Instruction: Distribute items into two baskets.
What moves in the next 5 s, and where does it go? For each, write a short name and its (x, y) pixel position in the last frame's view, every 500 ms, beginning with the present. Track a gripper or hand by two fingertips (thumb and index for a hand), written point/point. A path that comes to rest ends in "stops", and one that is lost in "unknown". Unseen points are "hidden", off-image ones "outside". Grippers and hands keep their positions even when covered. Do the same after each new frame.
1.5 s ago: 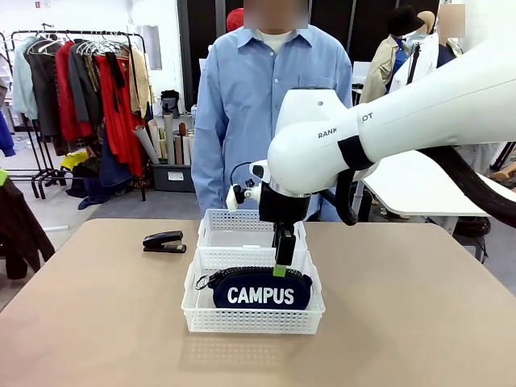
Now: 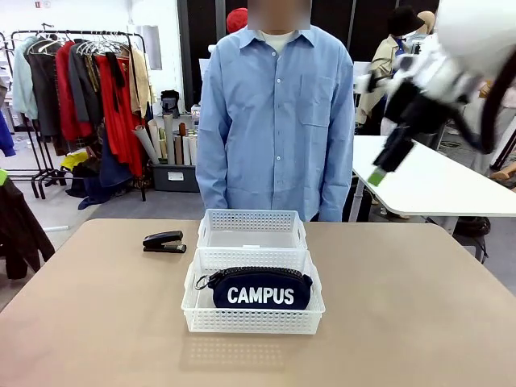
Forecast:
left gripper: (5, 179)/(3, 175) (5, 179)/(3, 175) (5, 179)/(3, 175) (5, 179)/(3, 175) (5, 179)/(3, 175) (5, 179)/(3, 175) (5, 179)/(3, 175) (5, 179)/(3, 175) (6, 178)/(4, 175) (19, 173)/(15, 175) (51, 165)/(47, 170)
right gripper: (373, 183)/(379, 177) (427, 180)/(429, 174) (481, 177)/(479, 171) (485, 178)/(479, 172) stops
hand on the left: outside outside outside outside (209, 143)/(190, 143) (196, 189)/(169, 203) (197, 189)/(171, 205) (196, 190)/(170, 206) (197, 192)/(172, 208) stops

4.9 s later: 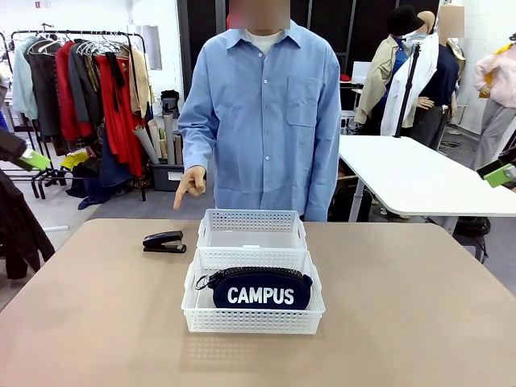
left gripper: (47, 164)/(43, 170) (70, 169)/(65, 172) (93, 173)/(88, 174) (111, 180)/(107, 178) (121, 189)/(119, 185) (131, 199)/(132, 192) (135, 203)/(138, 194) (131, 206)/(138, 199) (131, 212)/(143, 205) (144, 221)/(158, 214) (151, 229)/(164, 222)

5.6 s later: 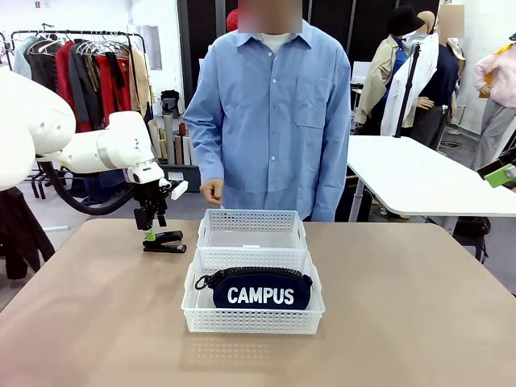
black stapler: (164, 242) (164, 242) (164, 242) (166, 242) (166, 238) (164, 231) (163, 224) (151, 210) (137, 202) (135, 190) (139, 195)
left gripper: (151, 240)/(164, 232) (152, 245)/(166, 235) (154, 249)/(168, 239) (157, 250)/(165, 242) (158, 246)/(163, 240) (157, 240)/(162, 233) (155, 233)/(160, 227) (144, 219)/(149, 213) (127, 213)/(133, 206) (126, 202)/(131, 196) (131, 206)/(136, 200)
hand on the left: (218, 198)/(218, 203) outside outside outside outside outside outside outside outside (244, 210)/(240, 218) (267, 161)/(263, 164)

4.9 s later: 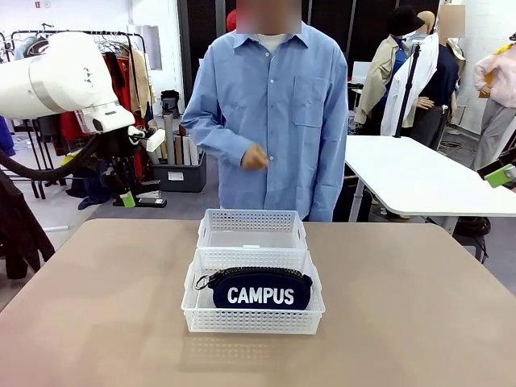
black stapler: (139, 195) (139, 195) (139, 195) (139, 195) (139, 195) (144, 196) (164, 196) (192, 198) (213, 204) (227, 210) (242, 217)
left gripper: (131, 206)/(136, 200) (131, 206)/(136, 200) (131, 206)/(136, 200) (131, 206)/(136, 200) (131, 206)/(136, 200) (135, 207)/(141, 201) (156, 207)/(160, 201) (184, 209)/(187, 203) (205, 215)/(208, 209) (220, 221)/(223, 215) (235, 227)/(237, 222)
hand on the left: (267, 164)/(263, 167) (266, 148)/(261, 152) (263, 172)/(253, 190) (263, 180)/(252, 202) (263, 180)/(252, 202) (264, 179)/(254, 202) (267, 178)/(257, 200) (269, 178)/(258, 199) (269, 178)/(259, 199) stops

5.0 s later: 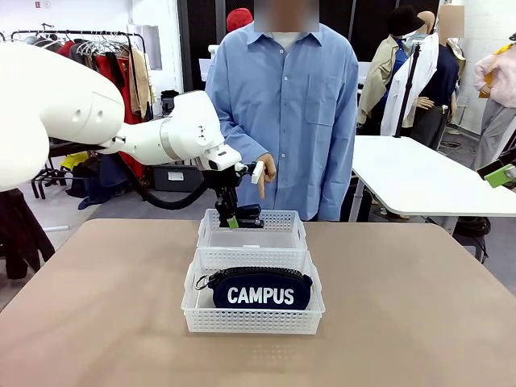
black stapler: (242, 217) (245, 224) (248, 232) (248, 236) (248, 240) stops
left gripper: (235, 227)/(237, 222) (239, 235)/(241, 228) (242, 242)/(244, 236) (242, 247)/(244, 240) (241, 251)/(244, 245) (240, 252)/(244, 243) (234, 241)/(244, 229) (229, 231)/(241, 219) stops
hand on the left: (272, 177)/(263, 198) (269, 189)/(270, 203) outside outside outside outside outside outside outside outside outside

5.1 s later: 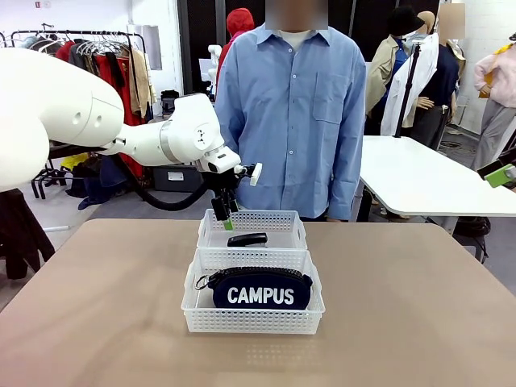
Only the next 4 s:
left gripper: (229, 230)/(241, 219) (227, 225)/(236, 212) (187, 187)/(191, 180) (138, 154)/(135, 153) (106, 152)/(98, 154) (85, 148)/(76, 155) (78, 148)/(69, 155) (80, 152)/(70, 159) (82, 154)/(71, 161)

